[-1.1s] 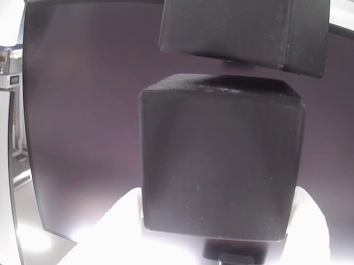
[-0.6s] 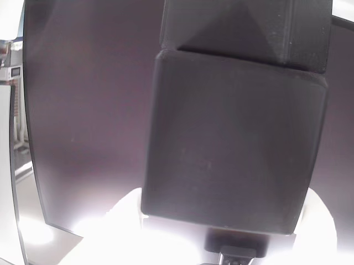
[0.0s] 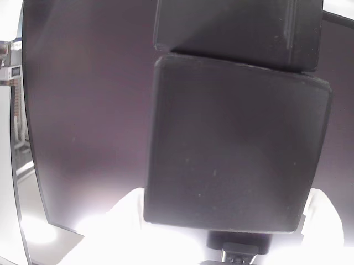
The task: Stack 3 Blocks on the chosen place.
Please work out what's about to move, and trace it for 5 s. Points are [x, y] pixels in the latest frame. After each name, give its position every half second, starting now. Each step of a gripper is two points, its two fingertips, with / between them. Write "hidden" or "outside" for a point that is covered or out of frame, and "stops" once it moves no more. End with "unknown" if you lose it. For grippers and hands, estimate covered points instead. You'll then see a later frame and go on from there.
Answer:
black cube: [235, 141] [88, 29] [71, 46] [86, 95] [102, 145] [201, 162] [282, 164] [324, 164] [327, 166] stops
white robot gripper: [142, 188]/[314, 188] [144, 188]/[243, 185] [145, 188]/[214, 185] [145, 188]/[195, 187] [145, 188]/[177, 189] [145, 189]/[173, 189] stops

